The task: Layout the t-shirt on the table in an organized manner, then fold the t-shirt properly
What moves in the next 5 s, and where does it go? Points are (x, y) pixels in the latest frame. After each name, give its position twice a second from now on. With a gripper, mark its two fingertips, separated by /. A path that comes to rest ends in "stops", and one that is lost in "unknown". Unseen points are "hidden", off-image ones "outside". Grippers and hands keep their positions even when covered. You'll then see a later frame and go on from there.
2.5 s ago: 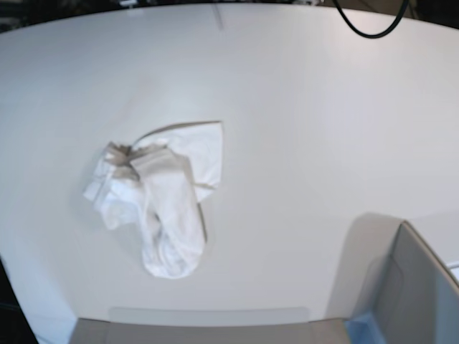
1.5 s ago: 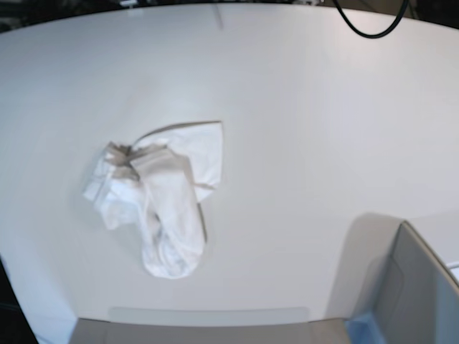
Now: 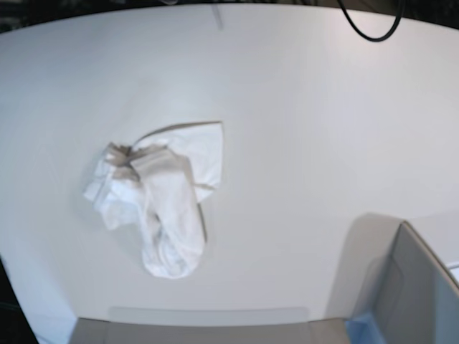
robot's left gripper: outside outside outside outside (365, 8)/(354, 10) (358, 72)/(346, 73) (341, 118)/(329, 118) (340, 131)/(329, 132) (336, 131)/(325, 132) stops
robot's right gripper: outside outside outside outside (109, 25)/(109, 25) (120, 100)/(120, 100) (140, 138)/(130, 140) (137, 160)/(128, 161) (136, 163)/(127, 164) (142, 164)/(122, 166) (176, 170)/(156, 176)

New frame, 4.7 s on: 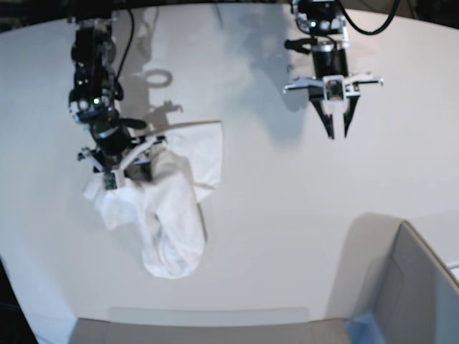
white printed t-shirt: (162, 191) (163, 192) (163, 192) (163, 192) (163, 192) (174, 189) (198, 181) (208, 178) stops
robot's left gripper: (336, 131)/(325, 132) (336, 131)/(325, 132) (336, 131)/(325, 132) (325, 133)/(314, 134) (327, 133)/(316, 133) (328, 133)/(317, 133) (328, 133)/(317, 133) (326, 138)/(315, 138) (271, 144)/(246, 140) (279, 143)/(255, 136) (285, 135)/(263, 126)
robot's right gripper: (143, 177)/(123, 179) (170, 172)/(164, 174) (169, 189)/(168, 189) (157, 166)/(141, 170) (166, 177)/(151, 180) (204, 183)/(204, 184) (265, 164)/(265, 165) (251, 172)/(237, 186) (139, 193)/(121, 198) (131, 162)/(114, 165) (110, 153)/(93, 154)

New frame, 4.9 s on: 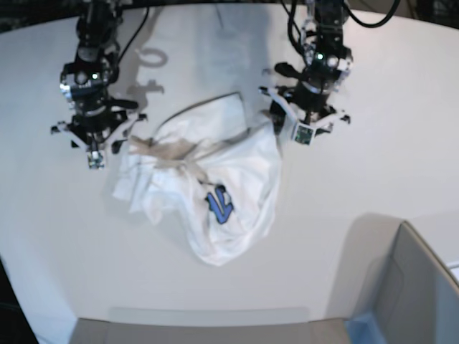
white printed t-shirt: (208, 178) (208, 178) (208, 178) (208, 178) (207, 178) (220, 175) (242, 169) (264, 166) (280, 164) stops
robot's left gripper: (290, 134)/(268, 126) (291, 141)/(270, 134) (277, 136)/(258, 129) (258, 129)/(240, 122) (252, 145)/(233, 139) (250, 155)/(248, 154) (333, 201)/(331, 201) (387, 171)/(385, 172) (387, 165)/(386, 166) (384, 160)/(382, 161) (383, 162)/(382, 163)
robot's right gripper: (110, 152)/(94, 152) (108, 155)/(92, 156) (112, 154)/(96, 155) (112, 153)/(95, 154) (113, 142)/(97, 144) (133, 139)/(117, 143) (156, 140)/(140, 145) (213, 119)/(199, 128) (240, 96)/(225, 103) (221, 95)/(206, 94) (213, 80)/(200, 74)

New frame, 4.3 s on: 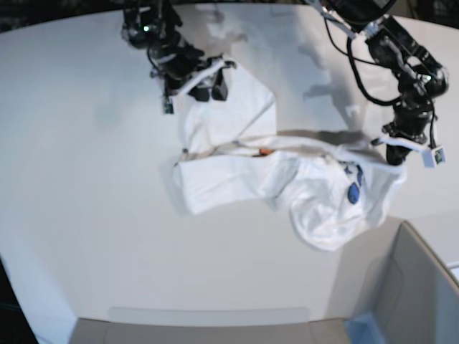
white printed t-shirt: (280, 164) (280, 164) (280, 164) (281, 166) (284, 174) (292, 186) (282, 183) (271, 179) (265, 220) (259, 261) (255, 271)
robot's left gripper: (386, 164)/(384, 165) (386, 161)/(384, 161) (378, 162)/(376, 162) (383, 163)/(382, 163) (389, 163)/(387, 164) (422, 160)/(421, 161) (404, 119)/(403, 120) (369, 152)/(368, 153) (355, 269)/(354, 270) (436, 303)/(435, 304) (374, 180)/(373, 181)
robot's right gripper: (218, 100)/(203, 99) (219, 83)/(205, 78) (212, 75)/(199, 68) (236, 95)/(228, 92) (197, 140)/(197, 140) (124, 206)/(123, 206) (99, 194)/(98, 194) (113, 181)/(112, 181) (117, 255)/(116, 255) outside (118, 222)/(117, 222)

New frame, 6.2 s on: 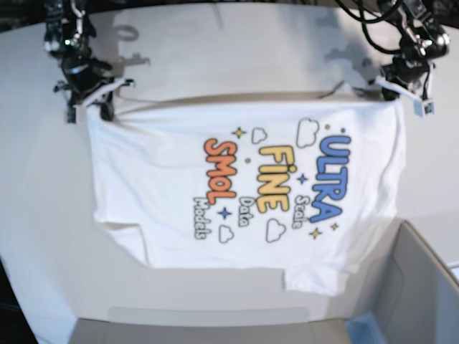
white printed t-shirt: (250, 186) (250, 178) (250, 184) (249, 198) (246, 202) (243, 203) (241, 204) stops
robot's left gripper: (385, 96)/(384, 96) (384, 74)/(382, 74) (400, 96)/(398, 96) (405, 130)/(404, 131) (385, 164)/(383, 164) (379, 167)/(378, 167) (381, 176)/(379, 176) (379, 170)/(372, 170) (386, 179)/(374, 178) (384, 171)/(372, 171) (383, 166)/(371, 165)
robot's right gripper: (105, 119)/(105, 119) (100, 110)/(100, 110) (99, 129)/(98, 129) (97, 156)/(96, 156) (103, 159)/(103, 159) (104, 154)/(103, 154) (95, 162)/(95, 162) (92, 163)/(92, 163) (92, 182)/(81, 182) (91, 174)/(80, 173) (93, 181)/(75, 179)

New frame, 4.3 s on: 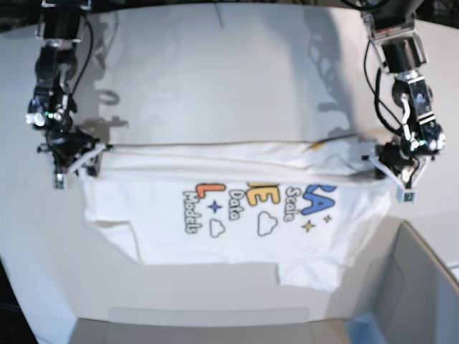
white printed t-shirt: (240, 205) (240, 205) (240, 205) (240, 205) (240, 205) (240, 205) (240, 205) (240, 205) (240, 205) (230, 202) (222, 200)
robot's left gripper: (383, 171)/(371, 170) (383, 167)/(371, 166) (383, 166)/(371, 165) (388, 168)/(375, 166) (386, 168)/(373, 165) (387, 167)/(373, 164) (399, 143)/(383, 141) (392, 145)/(377, 144) (387, 147)/(379, 147) (387, 147)/(380, 147) (393, 136)/(386, 135)
robot's right gripper: (91, 175)/(80, 174) (91, 180)/(78, 179) (76, 198)/(55, 193) (83, 167)/(63, 163) (87, 155)/(72, 146) (83, 163)/(71, 153) (90, 166)/(77, 157) (88, 165)/(75, 156) (83, 158)/(82, 158) (63, 164)/(62, 163) (65, 154)/(64, 153)

